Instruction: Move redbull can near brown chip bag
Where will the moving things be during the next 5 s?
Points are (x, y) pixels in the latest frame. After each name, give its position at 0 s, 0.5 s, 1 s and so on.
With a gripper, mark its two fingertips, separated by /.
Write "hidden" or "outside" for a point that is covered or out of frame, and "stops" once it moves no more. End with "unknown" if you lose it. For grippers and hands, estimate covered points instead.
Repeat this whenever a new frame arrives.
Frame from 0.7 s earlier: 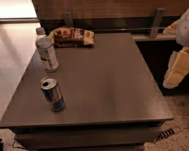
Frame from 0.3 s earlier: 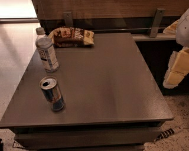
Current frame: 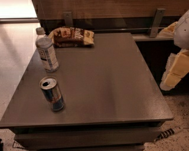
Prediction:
robot gripper: (160, 34)/(163, 88) (141, 45)/(145, 98) (126, 51)/(129, 104) (111, 55)/(115, 108) (97, 59)/(100, 112) (88, 61)/(88, 110) (80, 64)/(75, 111) (72, 68)/(64, 113) (61, 74)/(51, 111) (52, 79)/(43, 108) (50, 83)/(42, 106)

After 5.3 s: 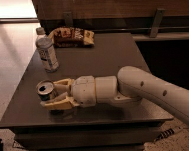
blue and silver Red Bull can: (50, 97) (58, 81) (65, 65) (76, 48) (95, 26) (102, 21) (104, 19) (106, 21) (107, 24) (105, 30) (102, 36)
robot gripper: (49, 85)/(42, 104) (57, 70)/(50, 86) (65, 55)/(58, 69) (76, 39)/(70, 49) (94, 20)/(89, 25) (101, 15)/(96, 19) (103, 13)/(99, 17) (105, 15)/(100, 19) (106, 19)/(102, 23) (104, 25)/(100, 29) (102, 31)/(97, 35)

